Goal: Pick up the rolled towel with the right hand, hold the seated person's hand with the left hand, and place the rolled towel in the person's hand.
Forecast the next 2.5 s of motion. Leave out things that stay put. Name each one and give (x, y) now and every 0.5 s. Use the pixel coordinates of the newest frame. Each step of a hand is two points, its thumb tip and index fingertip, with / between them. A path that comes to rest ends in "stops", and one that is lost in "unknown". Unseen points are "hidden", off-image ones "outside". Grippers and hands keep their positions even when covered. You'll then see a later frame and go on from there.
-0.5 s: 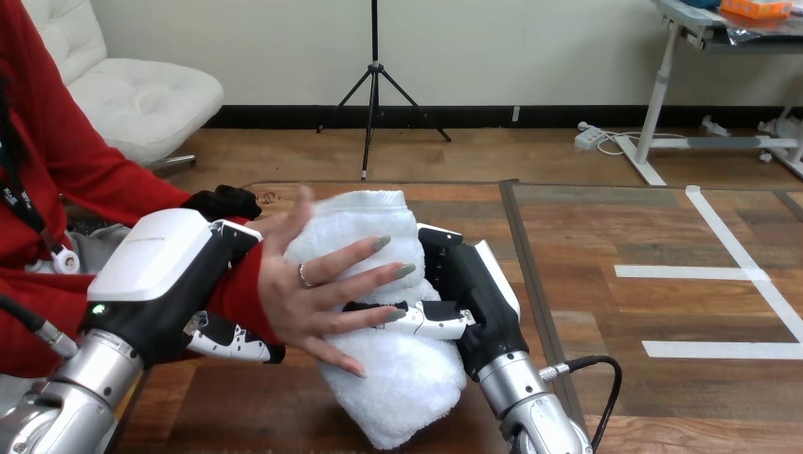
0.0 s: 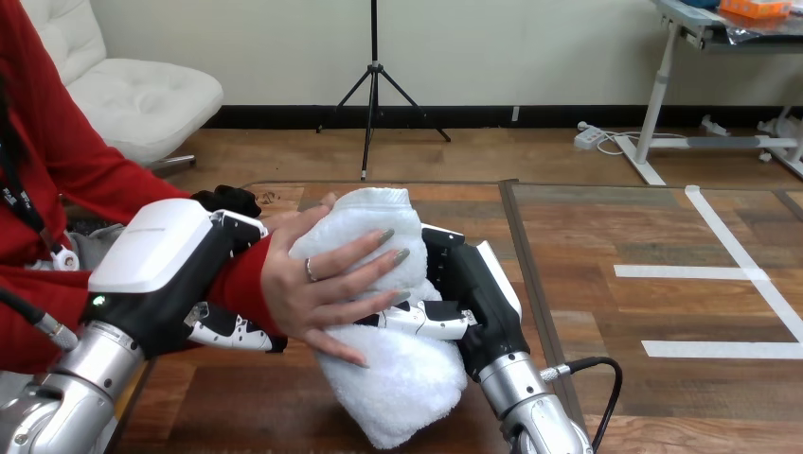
person's hand with ring: (331, 197)/(390, 232) (330, 214)/(378, 225) (325, 219)/(371, 223) (321, 222)/(366, 221) (319, 220)/(365, 217) (317, 219)/(364, 211)

